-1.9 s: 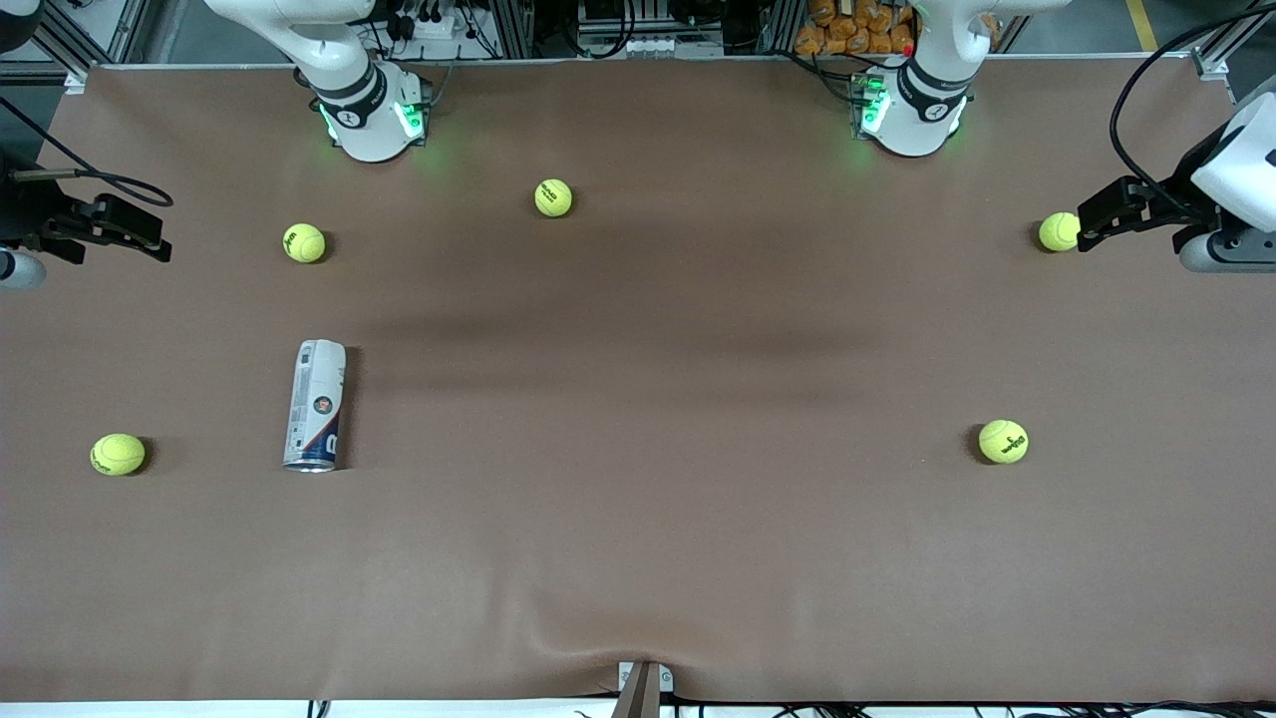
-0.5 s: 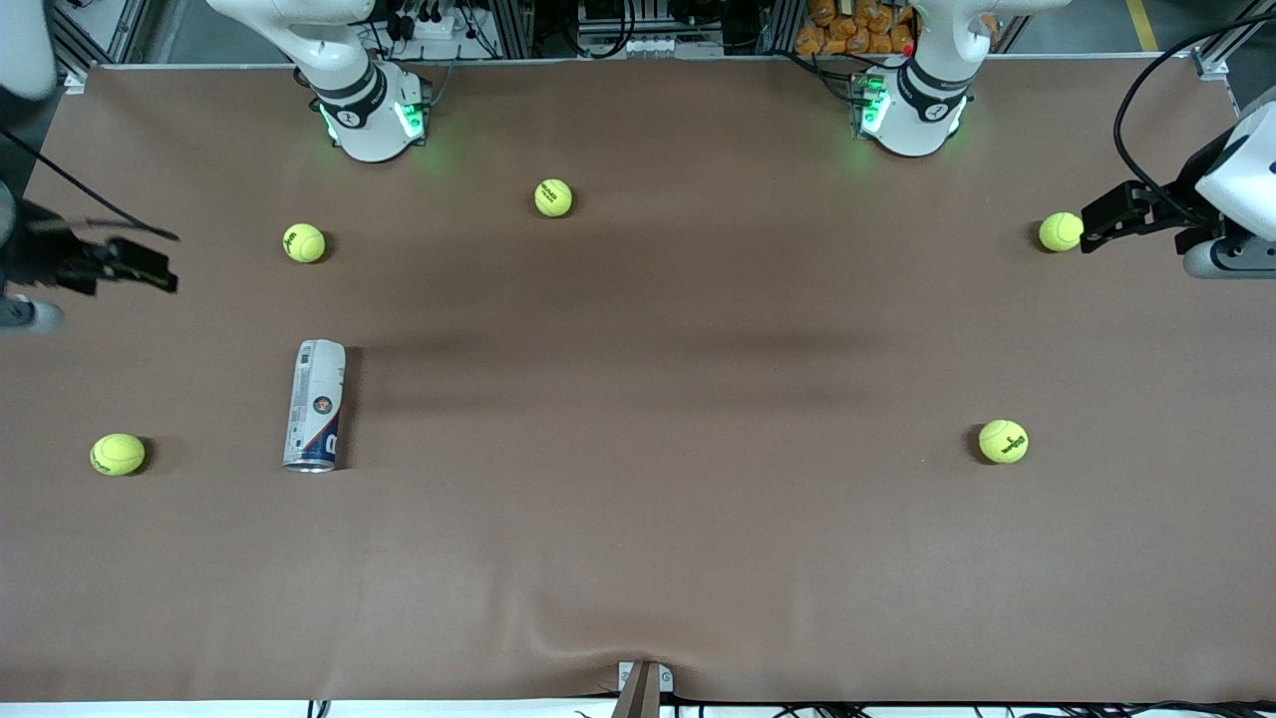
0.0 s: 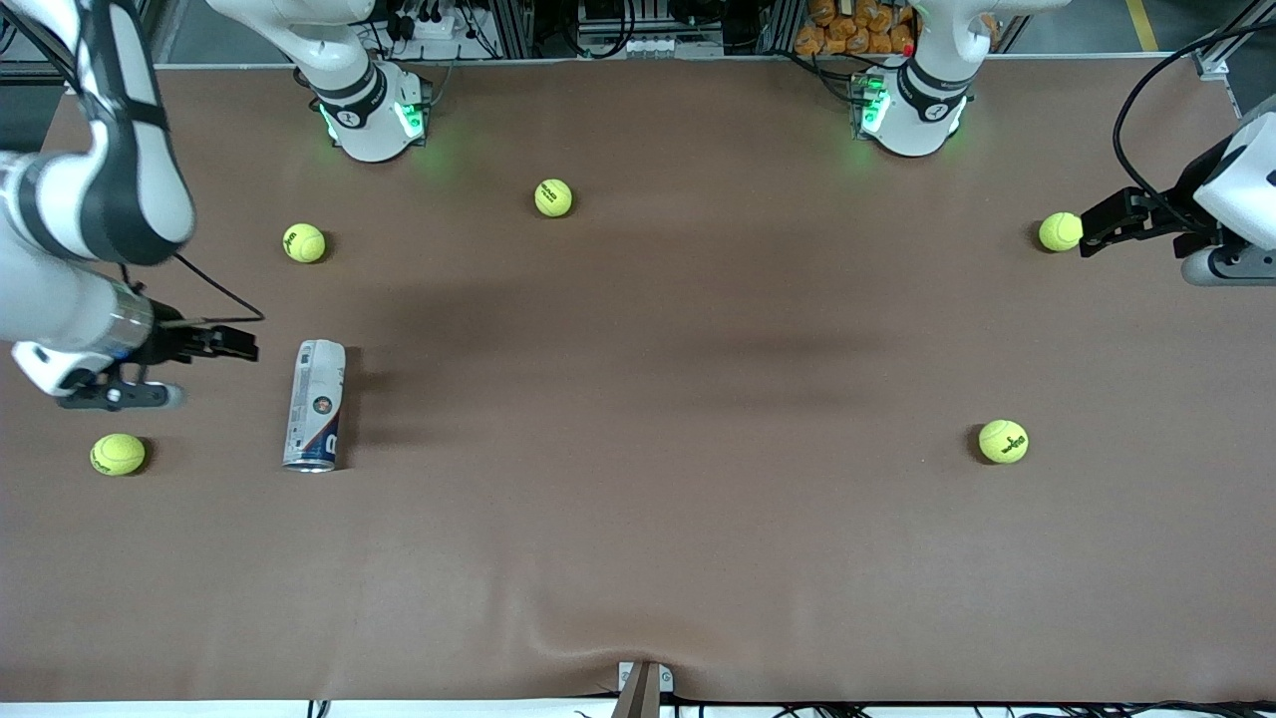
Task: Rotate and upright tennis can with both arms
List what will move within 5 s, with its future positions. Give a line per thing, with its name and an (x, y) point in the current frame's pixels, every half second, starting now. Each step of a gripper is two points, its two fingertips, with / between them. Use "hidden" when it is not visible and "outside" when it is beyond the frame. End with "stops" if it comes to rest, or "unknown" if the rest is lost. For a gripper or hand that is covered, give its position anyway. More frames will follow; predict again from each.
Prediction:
white and blue tennis can: (315, 405) (315, 405) (315, 405) (315, 405) (314, 406) (305, 416) (339, 426) (406, 431) (473, 437) (525, 429) (568, 415)
robot's left gripper: (1085, 250)/(1172, 250) (1090, 251)/(1178, 250) (1094, 254)/(1182, 253) (1095, 257)/(1183, 255) (1097, 258)/(1185, 256) stops
robot's right gripper: (189, 356)/(250, 354) (240, 390)/(295, 388) (269, 402)/(321, 400) (281, 400)/(332, 397) (293, 396)/(340, 393) (301, 403)/(332, 399) (269, 415)/(304, 404) (277, 442)/(310, 414) (440, 443)/(462, 406) (513, 467)/(521, 425) (574, 447)/(578, 408)

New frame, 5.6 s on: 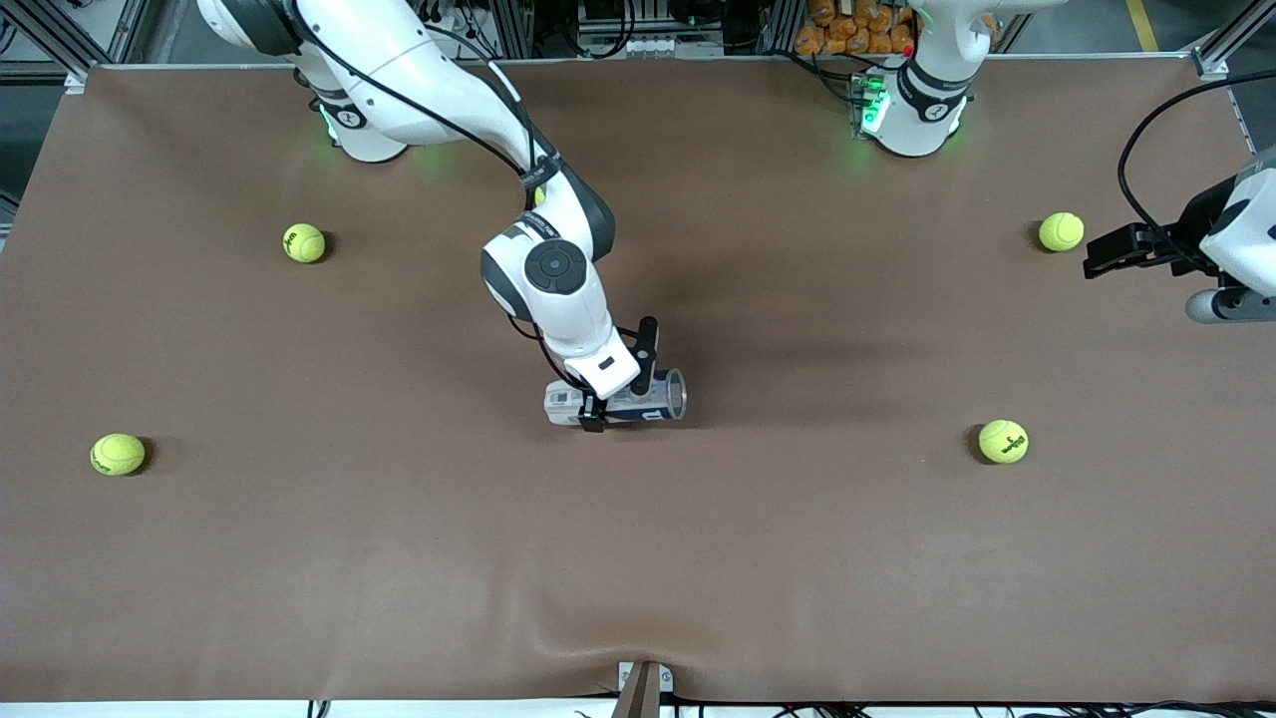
white and blue tennis can: (616, 399) (621, 405) (624, 411) (624, 416) (624, 407) (624, 408) (624, 410) (624, 411) (623, 413) (637, 411) (665, 394)
robot's left gripper: (1089, 272)/(1170, 268) (1057, 290)/(1131, 289) (971, 329)/(1028, 328) (864, 368)/(909, 366) (757, 403)/(788, 390) (707, 415)/(725, 399) (698, 428)/(708, 416) (668, 424)/(676, 413) (663, 425)/(664, 424) (670, 425)/(671, 425) (700, 404)/(702, 404)
robot's right gripper: (602, 425)/(608, 389) (599, 426)/(607, 390) (608, 435)/(617, 389) (601, 441)/(612, 394) (599, 425)/(618, 375) (539, 444)/(568, 393) (400, 462)/(448, 417) (237, 398)/(301, 365) (103, 318)/(173, 299) (74, 253)/(149, 249) (49, 246)/(129, 245)

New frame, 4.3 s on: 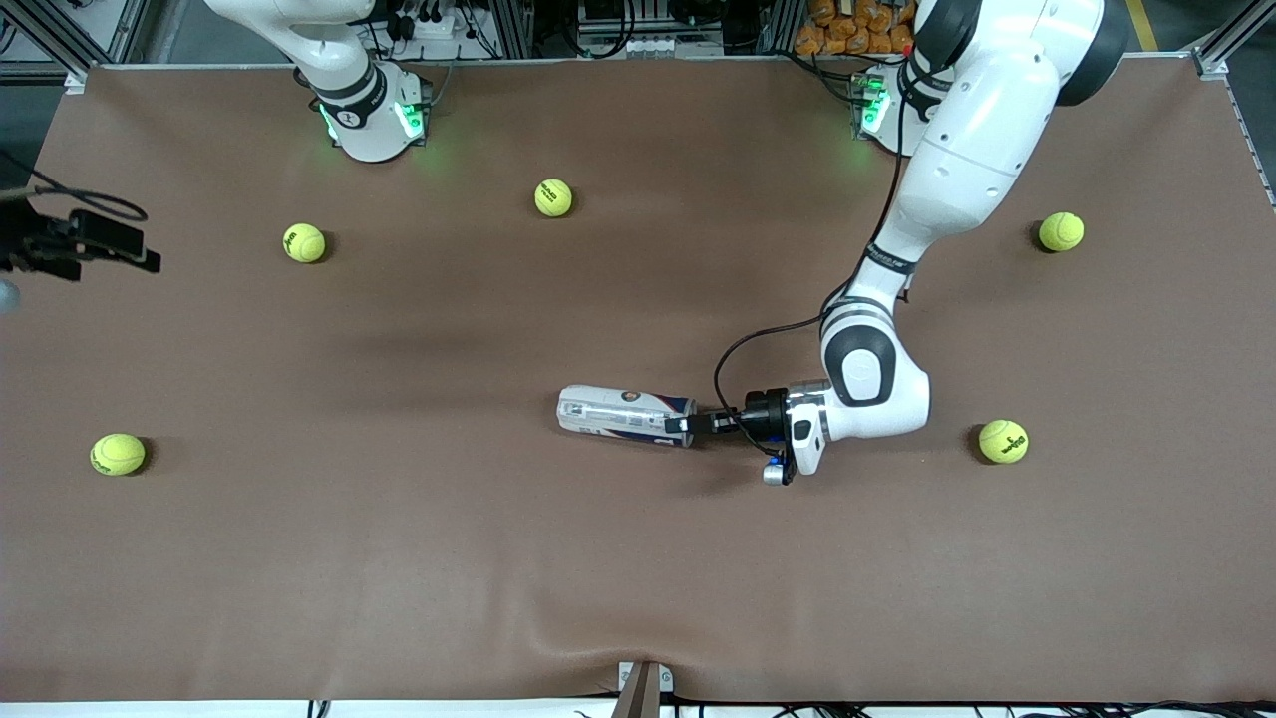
white and blue tennis can: (626, 415) (657, 404) (679, 372) (674, 347) (644, 331) (636, 329) stops
robot's left gripper: (664, 427)/(665, 426) (688, 414)/(690, 414) (684, 371)/(687, 371) (657, 335)/(661, 336) (617, 313)/(620, 314) (598, 321)/(619, 324) (572, 310)/(634, 319) (681, 303)/(759, 298) (892, 289)/(984, 286) (1068, 285)/(1162, 299) (1057, 259)/(1144, 273)
robot's right gripper: (81, 270)/(155, 262) (57, 249)/(136, 247) (38, 238)/(121, 237) (37, 236)/(121, 237) (38, 234)/(120, 239) (22, 231)/(105, 238) stops

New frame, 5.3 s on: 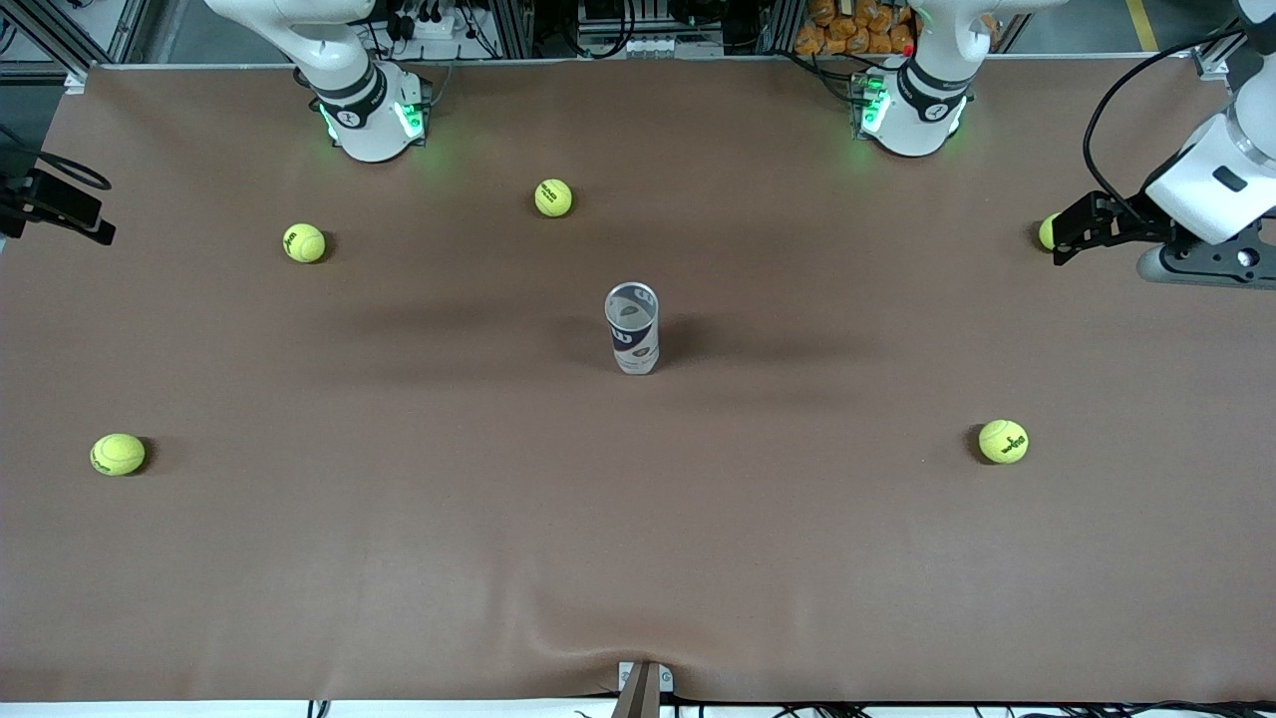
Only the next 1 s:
robot's left gripper: (1059, 259)/(1145, 265) (1072, 251)/(1159, 248) (1078, 243)/(1167, 240)

